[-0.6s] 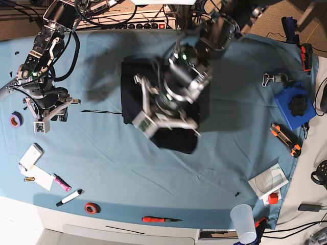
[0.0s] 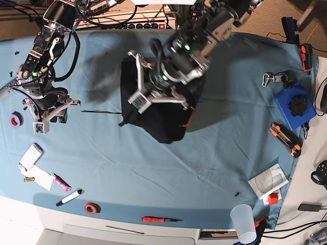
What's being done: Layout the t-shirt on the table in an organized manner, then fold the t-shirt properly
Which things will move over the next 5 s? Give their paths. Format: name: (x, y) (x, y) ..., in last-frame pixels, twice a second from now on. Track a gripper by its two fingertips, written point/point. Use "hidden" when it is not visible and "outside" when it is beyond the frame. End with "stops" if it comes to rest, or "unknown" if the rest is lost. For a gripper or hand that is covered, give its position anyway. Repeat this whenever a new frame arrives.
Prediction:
robot's left gripper: (137, 96)/(136, 95) (136, 100)/(123, 87) (137, 120)/(122, 107) (187, 112)/(175, 105) (190, 117)/(178, 111) (226, 130)/(226, 130) (233, 129)/(232, 129) (233, 126)/(233, 126) (253, 126)/(253, 126) (259, 117)/(258, 117) (265, 88)/(265, 88)
robot's right gripper: (68, 116)/(60, 116) (68, 115)/(60, 115) (68, 116)/(60, 116) (91, 118)/(84, 120) (133, 111)/(127, 116) (147, 117)/(141, 123) (152, 118)/(151, 119) (143, 125)/(142, 126) (106, 132)/(105, 132) (106, 108)/(106, 108) (107, 90)/(106, 90)

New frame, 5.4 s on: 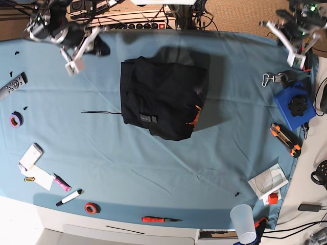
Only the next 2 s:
robot's left gripper: (279, 45)/(278, 45) (276, 0)/(276, 0) outside outside (246, 2)/(245, 2)
robot's right gripper: (110, 47)/(110, 47) outside outside outside (109, 1)/(109, 1)

